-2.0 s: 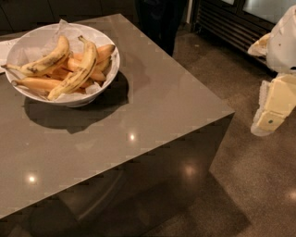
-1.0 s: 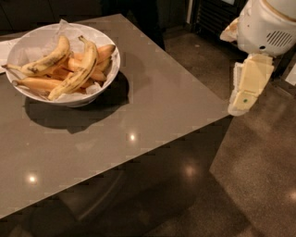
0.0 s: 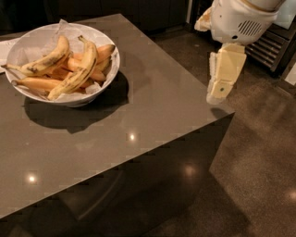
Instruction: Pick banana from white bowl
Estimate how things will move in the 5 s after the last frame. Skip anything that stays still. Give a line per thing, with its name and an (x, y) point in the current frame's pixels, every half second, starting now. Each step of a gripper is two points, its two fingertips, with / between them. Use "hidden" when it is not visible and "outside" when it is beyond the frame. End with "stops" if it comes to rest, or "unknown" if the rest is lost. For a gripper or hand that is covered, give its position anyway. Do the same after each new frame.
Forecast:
robot gripper: (213, 101)/(196, 27) (200, 95)/(179, 23) (186, 88)/(162, 19) (173, 81)/(143, 13) (161, 74)/(127, 6) (153, 68)/(114, 2) (147, 62)/(104, 0) (138, 59)/(94, 0) (133, 62)/(86, 4) (121, 62)/(81, 16) (109, 59)/(80, 26)

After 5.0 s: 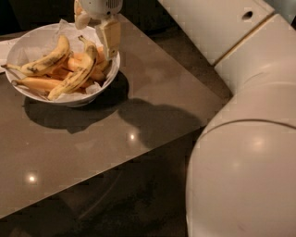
robot gripper: (109, 59)/(80, 26) (106, 61)/(76, 29) (104, 65)/(76, 35) (103, 70)/(75, 41) (101, 73)/(74, 47) (99, 76)/(73, 51) (97, 77)/(73, 55) (96, 78)/(74, 58) (95, 78)/(78, 62) (96, 79)/(82, 64) (96, 76)/(83, 60)

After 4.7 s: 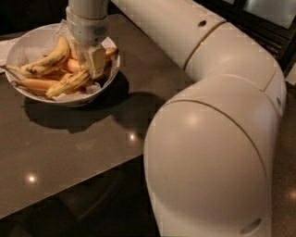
yellow spotted banana: (81, 75) (81, 70) (81, 68) (81, 66) (81, 61) (82, 56) (87, 55) (96, 55) (109, 54) (119, 52) (128, 49)
robot gripper: (96, 79)/(82, 63) (96, 75)/(83, 59) (97, 73)/(84, 56) (97, 71)/(84, 54) (96, 67)/(84, 50) (98, 64)/(87, 46) (103, 64)/(93, 46) (112, 65)/(103, 46) (123, 66)/(115, 46) (131, 65)/(124, 45) (138, 64)/(133, 44)

